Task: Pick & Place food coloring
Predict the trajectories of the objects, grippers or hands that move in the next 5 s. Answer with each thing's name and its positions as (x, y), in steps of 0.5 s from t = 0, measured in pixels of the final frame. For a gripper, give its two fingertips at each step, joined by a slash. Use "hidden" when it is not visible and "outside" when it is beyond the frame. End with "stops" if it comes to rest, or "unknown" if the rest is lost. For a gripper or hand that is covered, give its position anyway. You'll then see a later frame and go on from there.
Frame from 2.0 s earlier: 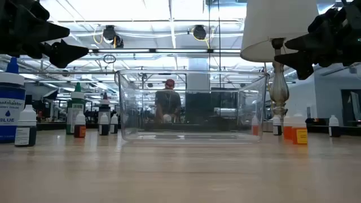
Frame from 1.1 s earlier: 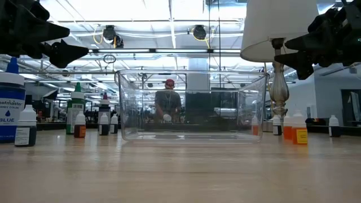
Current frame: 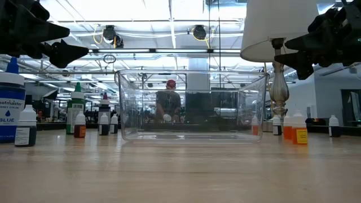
dark dropper bottle with white cap: (334, 126) (334, 126) (334, 126) (334, 126) (334, 126) (334, 126) (334, 126) (334, 126) (326, 118) (292, 70) hidden
robot's right gripper: (283, 53)/(277, 63) (283, 53)/(277, 63) (282, 40)/(276, 54) (291, 12)/(280, 31) (310, 59)/(313, 61) (328, 97)/(330, 93) (331, 121)/(334, 115) (329, 123)/(333, 119) (322, 118)/(323, 117) (266, 42)/(266, 44) outside

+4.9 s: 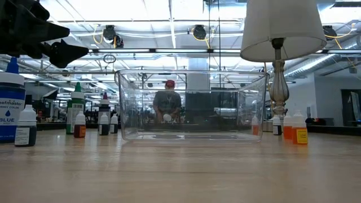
dark dropper bottle with white cap: hidden hidden (197, 119) (196, 122) (194, 125) (194, 127) (193, 130) stops
robot's right gripper: outside (179, 54)/(179, 54) (207, 120)/(206, 119) (204, 126)/(203, 125) (194, 92)/(194, 93) (230, 37)/(232, 40) (289, 88)/(290, 85) (290, 111)/(293, 108) (291, 119)/(294, 116) (292, 118)/(292, 117) (271, 70)/(271, 70)

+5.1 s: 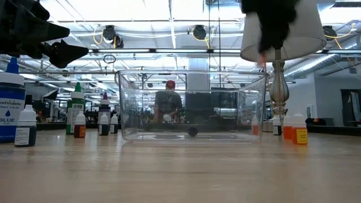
orange dropper bottle with white label: (262, 56) (197, 3) (210, 89) (210, 119) (206, 122) stops
robot's right gripper: (255, 47)/(256, 48) (198, 6)/(199, 7) (216, 85)/(215, 85) (210, 113)/(210, 113) (209, 117)/(207, 117) (212, 100)/(210, 102) (248, 51)/(248, 53) (272, 84)/(275, 83) (272, 110)/(275, 110) (273, 115)/(276, 114) (272, 114)/(275, 114)

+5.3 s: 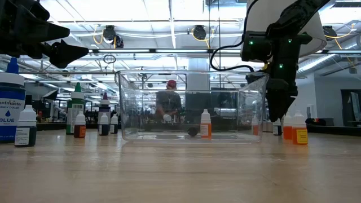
dark dropper bottle with white cap: (277, 125) (276, 123) (274, 120) (251, 82) (216, 44) (210, 67) (221, 121) stops
robot's right gripper: (272, 114)/(275, 114) (272, 114)/(274, 114) (273, 114)/(273, 114) (248, 76)/(249, 77) (210, 18)/(210, 20) (212, 78)/(212, 78) (221, 110)/(221, 110) (221, 114)/(221, 114) (221, 93)/(221, 94) (253, 75)/(255, 74) (252, 110)/(255, 108)

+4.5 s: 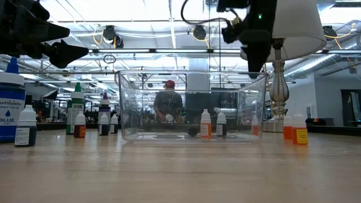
orange dropper bottle with white cap: (255, 126) (255, 126) (255, 126) (258, 124) (260, 123) (231, 82) (182, 15) (208, 81) (218, 114) (217, 122) (217, 124)
robot's right gripper: (253, 75)/(255, 74) (252, 110)/(255, 108) (254, 119)/(257, 117) (257, 119)/(259, 118) (257, 118)/(258, 118) (232, 70)/(232, 70) (184, 14)/(185, 15) (222, 83)/(221, 83) (222, 110)/(221, 110) (221, 110)/(219, 110) (231, 96)/(228, 98)

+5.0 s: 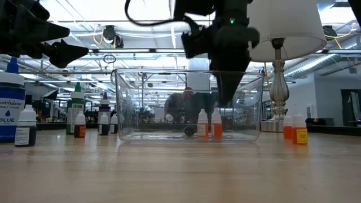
orange dropper bottle with white cap: (288, 126) (288, 126) (288, 126) (288, 126) (288, 126) (288, 126) (278, 116) (202, 20) (168, 67) (164, 97) (161, 122)
robot's right gripper: (231, 96)/(228, 98) (270, 56)/(267, 60) (286, 96)/(285, 97) (285, 114)/(284, 114) (285, 121)/(284, 121) (285, 121)/(284, 121) (271, 110)/(271, 110) (199, 19)/(200, 21) (173, 70)/(173, 71) (167, 113)/(167, 114) (167, 119)/(167, 121)

